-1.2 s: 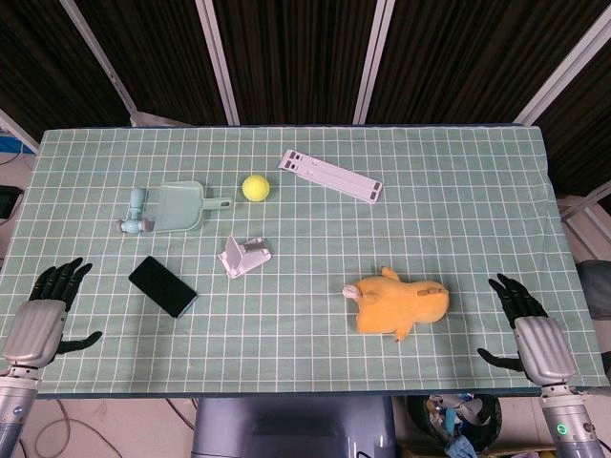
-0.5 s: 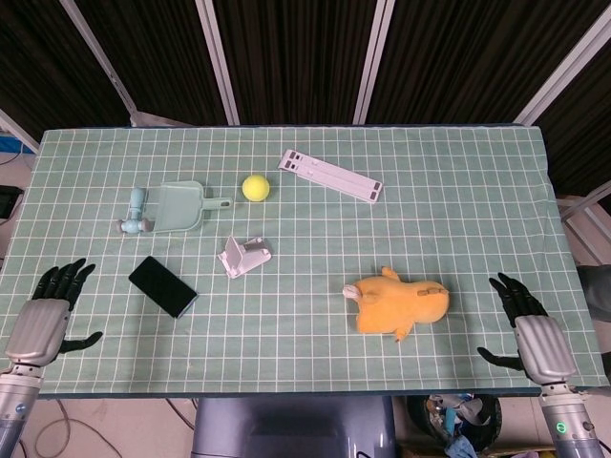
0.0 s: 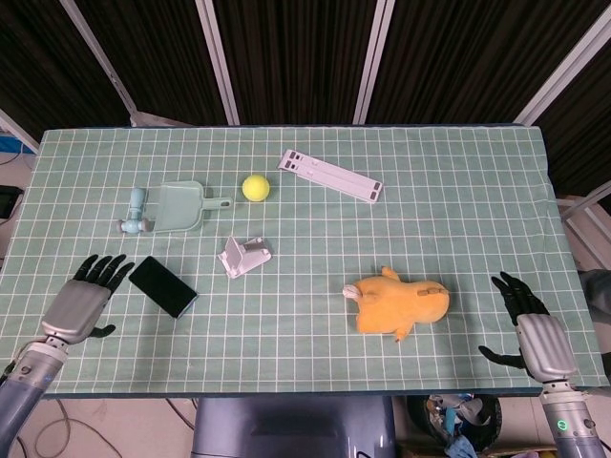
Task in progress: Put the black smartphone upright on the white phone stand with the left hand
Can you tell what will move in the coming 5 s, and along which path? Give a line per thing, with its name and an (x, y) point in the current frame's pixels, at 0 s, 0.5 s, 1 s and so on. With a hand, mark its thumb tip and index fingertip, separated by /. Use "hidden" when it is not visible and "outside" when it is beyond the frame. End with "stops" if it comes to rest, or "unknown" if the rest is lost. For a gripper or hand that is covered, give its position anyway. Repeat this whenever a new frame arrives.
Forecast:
black smartphone: (163, 287) (163, 287) (163, 287) (163, 287) (163, 288) (162, 289) (162, 287) (165, 273) (187, 255) (212, 246) (224, 242)
left robot hand: (115, 327)/(133, 264) (129, 310)/(161, 260) (141, 302)/(173, 262) (151, 301)/(180, 268) (156, 302)/(182, 271) (157, 302)/(182, 273) (157, 300)/(181, 271) (163, 291)/(182, 257) (192, 274)/(195, 235) (221, 265)/(210, 229) (232, 261)/(216, 229)

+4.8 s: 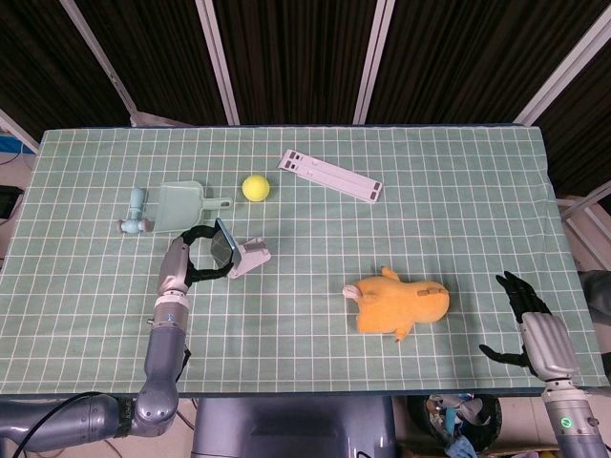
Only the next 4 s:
left robot hand: (232, 264)/(217, 231) (232, 258)/(217, 227) (235, 257)/(220, 228) (238, 261)/(222, 232) (238, 261)/(222, 233) (234, 260)/(219, 225) (231, 261)/(211, 216) (214, 259)/(193, 209) (154, 297)/(146, 234)

